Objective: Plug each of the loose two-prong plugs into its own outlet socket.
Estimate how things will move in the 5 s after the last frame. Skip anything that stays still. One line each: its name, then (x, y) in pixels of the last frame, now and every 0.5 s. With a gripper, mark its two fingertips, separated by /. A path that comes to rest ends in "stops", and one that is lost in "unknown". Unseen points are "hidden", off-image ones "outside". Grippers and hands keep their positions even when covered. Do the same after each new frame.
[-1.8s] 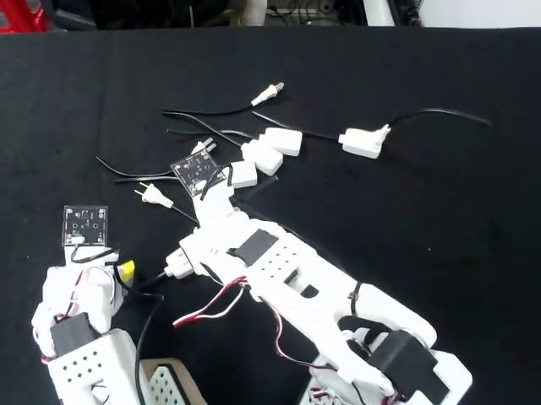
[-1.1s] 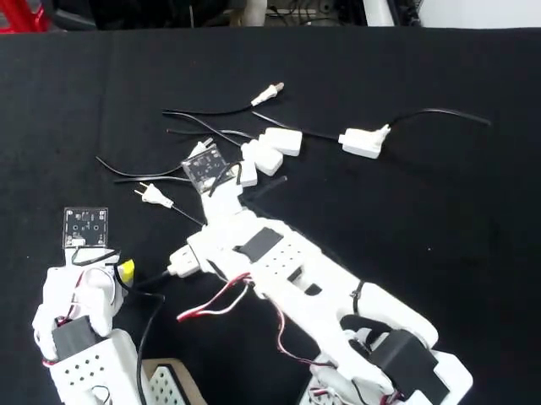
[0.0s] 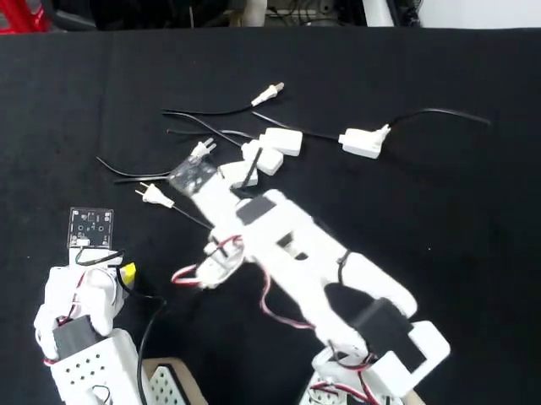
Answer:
white outlet socket with black cord: (217, 268) (289, 239) (333, 190) (348, 174) stops
white two-prong plug with black cord: (232, 242) (305, 213) (358, 170) (359, 153) stops
left gripper: (134, 264)/(112, 262) (134, 264)/(112, 262) (137, 263)/(115, 261) (137, 263)/(115, 261) (166, 242)/(135, 236) (211, 225)/(195, 202) (237, 205)/(227, 176) (243, 201)/(232, 169) (241, 195)/(234, 167) (236, 190)/(230, 163) (219, 184)/(212, 157)
right gripper: (225, 249)/(238, 238) (298, 219)/(314, 210) (350, 173)/(366, 167) (352, 156)/(368, 151) (359, 137)/(390, 127) (383, 161)/(407, 144) (410, 193)/(432, 175) (410, 207)/(432, 188) (407, 210)/(429, 192) (405, 214)/(427, 195) (403, 219)/(425, 200)

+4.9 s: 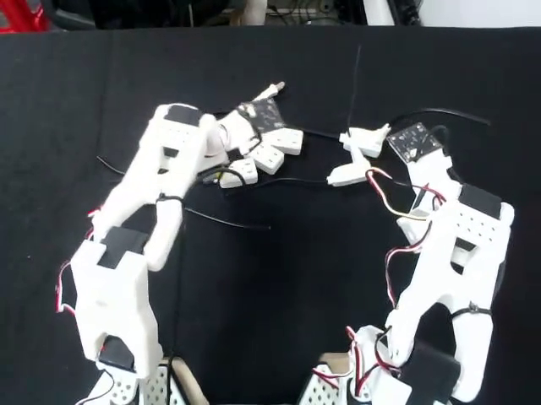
white outlet socket with black cord: (237, 175) (237, 175) (231, 173) (218, 170) (205, 167) (161, 219) (119, 271) (127, 265) (178, 270) stops
white two-prong plug with black cord: (156, 197) (156, 199) (156, 200) (156, 200) (156, 200) (156, 200) (156, 200) (156, 200) (156, 200) (156, 200) (190, 209)
left gripper: (220, 182)/(212, 155) (218, 193)/(213, 165) (212, 198)/(208, 172) (200, 192)/(196, 172) (188, 186)/(183, 173) (152, 240)/(147, 230) (137, 302)/(123, 278) (169, 296)/(133, 252) (149, 263)/(119, 256) (147, 267)/(121, 260) (150, 270)/(125, 262)
right gripper: (403, 219)/(425, 200) (402, 221)/(424, 202) (401, 223)/(423, 204) (401, 224)/(423, 206) (400, 226)/(422, 207) (374, 225)/(396, 208) (342, 224)/(363, 208) (281, 244)/(295, 219) (220, 244)/(226, 215) (213, 229)/(219, 207) (247, 226)/(252, 210)

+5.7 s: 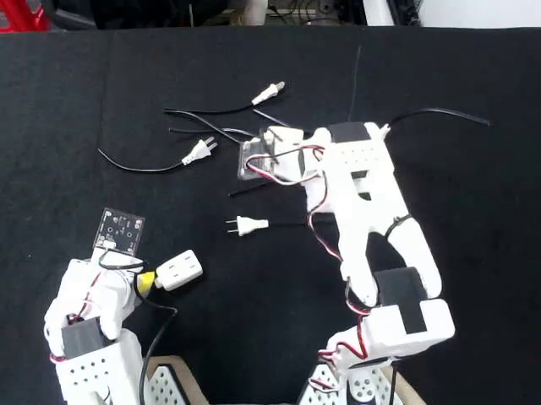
white two-prong plug with black cord: (249, 225) (249, 225) (249, 225) (251, 228) (254, 230) (257, 234) (258, 241) (265, 241) (266, 240) (267, 243) (269, 247)
right gripper: (310, 227)/(313, 216) (270, 224)/(287, 213) (230, 222)/(260, 211) (236, 224)/(266, 218) (242, 225)/(272, 225) (244, 230)/(273, 227) (238, 240)/(265, 222) (250, 244)/(273, 224) (258, 242)/(278, 224) (259, 245)/(279, 227) (260, 249)/(278, 233)

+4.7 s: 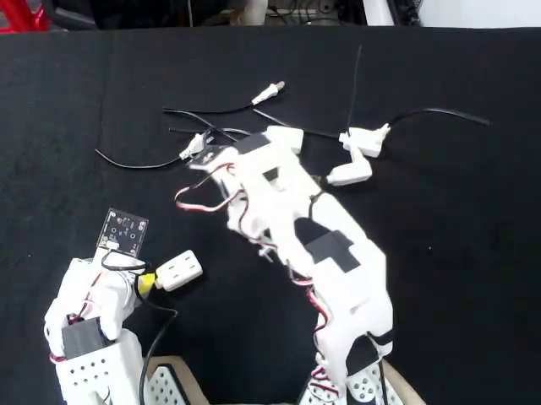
white two-prong plug with black cord: (267, 245) (270, 248) (271, 255) (263, 247) (246, 241) (215, 239) (221, 237) (224, 220) (227, 202) (210, 214) (210, 210)
left gripper: (154, 275)/(133, 265) (154, 275)/(133, 265) (154, 275)/(133, 265) (154, 275)/(133, 265) (162, 257)/(131, 249) (182, 213)/(128, 208) (217, 213)/(159, 200) (213, 234)/(165, 218) (209, 255)/(172, 235) (214, 225)/(160, 206) (203, 220)/(150, 204)
right gripper: (258, 247)/(278, 230) (261, 250)/(278, 235) (264, 254)/(276, 243) (255, 247)/(267, 237) (237, 243)/(249, 233) (206, 245)/(219, 234) (209, 246)/(221, 234) (210, 222)/(223, 213) (211, 199)/(225, 192) (198, 215)/(212, 208) (202, 217)/(217, 208)

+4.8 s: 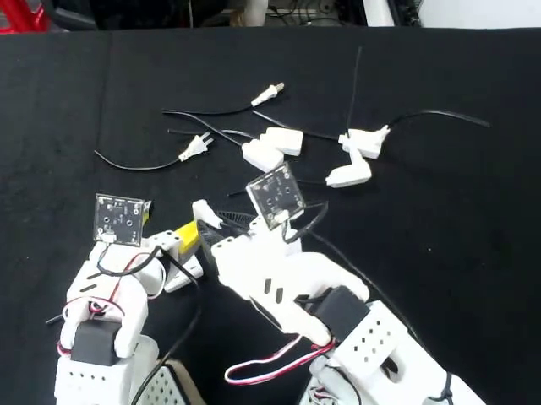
white outlet socket with black cord: (178, 272) (178, 272) (178, 272) (178, 272) (178, 272) (178, 272) (178, 272) (178, 273) (186, 273) (191, 268) (212, 252)
white two-prong plug with black cord: (206, 214) (216, 203) (231, 218) (201, 254) (200, 251) (200, 251) (201, 251) (201, 251) (207, 249) (203, 243) (224, 235)
left gripper: (202, 219)/(151, 202) (205, 222)/(147, 208) (145, 236)/(99, 234) (118, 245)/(76, 248) stops
right gripper: (199, 221)/(212, 212) (208, 212)/(223, 203) (221, 224)/(235, 214) (194, 259)/(207, 248) (193, 256)/(206, 245) (193, 256)/(206, 245) (194, 256)/(206, 245) (194, 256)/(207, 245) (200, 254)/(213, 243) (214, 243)/(228, 233) (305, 214)/(321, 206)

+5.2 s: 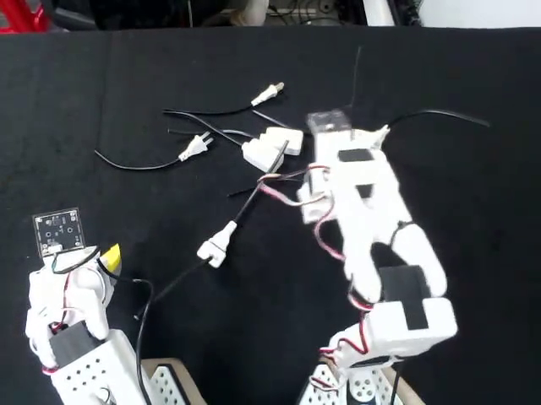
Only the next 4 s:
white outlet socket with black cord: (212, 252) (212, 252) (212, 252) (213, 254) (226, 245) (262, 216) (303, 182) (306, 164) (297, 162)
white two-prong plug with black cord: (224, 235) (224, 235) (224, 235) (225, 235) (240, 225) (278, 197) (319, 164) (325, 154) (319, 157)
left gripper: (118, 245)/(76, 248) (118, 245)/(76, 248) (118, 245)/(76, 248) (118, 245)/(76, 248) (118, 245)/(76, 248) (118, 245)/(76, 248) (118, 245)/(76, 248) (123, 242)/(81, 245) (162, 212)/(109, 215)
right gripper: (309, 215)/(325, 206) (238, 287)/(254, 263) (201, 291)/(221, 256) (205, 274)/(224, 249) (219, 254)/(237, 235) (254, 225)/(271, 207) (295, 192)/(312, 173) (303, 175)/(329, 147) (317, 197)/(346, 170)

